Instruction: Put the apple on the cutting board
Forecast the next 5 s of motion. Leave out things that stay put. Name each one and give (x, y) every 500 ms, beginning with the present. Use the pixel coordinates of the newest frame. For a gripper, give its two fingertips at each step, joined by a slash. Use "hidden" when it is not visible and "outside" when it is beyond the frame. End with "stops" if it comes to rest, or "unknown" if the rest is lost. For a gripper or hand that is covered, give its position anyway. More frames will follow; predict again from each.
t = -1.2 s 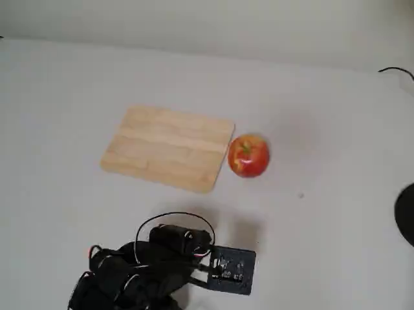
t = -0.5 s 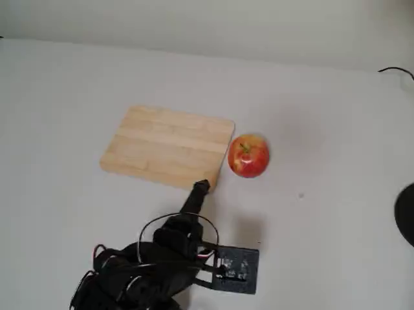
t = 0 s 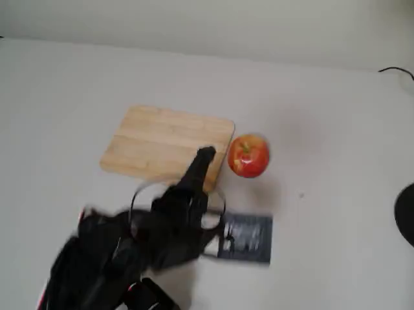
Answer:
red apple: (248, 156) (248, 156) (248, 156) (248, 156) (237, 147) (199, 132) (159, 127) (158, 135) stops
black robot gripper: (209, 148)/(206, 154) (229, 106)/(223, 152) (265, 103)/(241, 170) (263, 121)/(243, 171) (243, 124)/(231, 163) (200, 111)/(195, 149) (157, 107)/(158, 145) (156, 108)/(158, 153) (152, 92)/(155, 145) (153, 108)/(156, 150) (171, 175)/(172, 197)

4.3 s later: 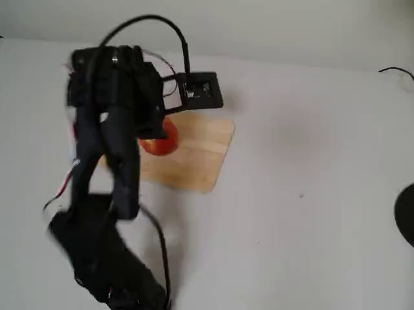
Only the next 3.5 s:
black robot gripper: (146, 81)/(149, 132) (164, 148)/(165, 178) (182, 215)/(181, 225) (186, 229)/(184, 234) stops

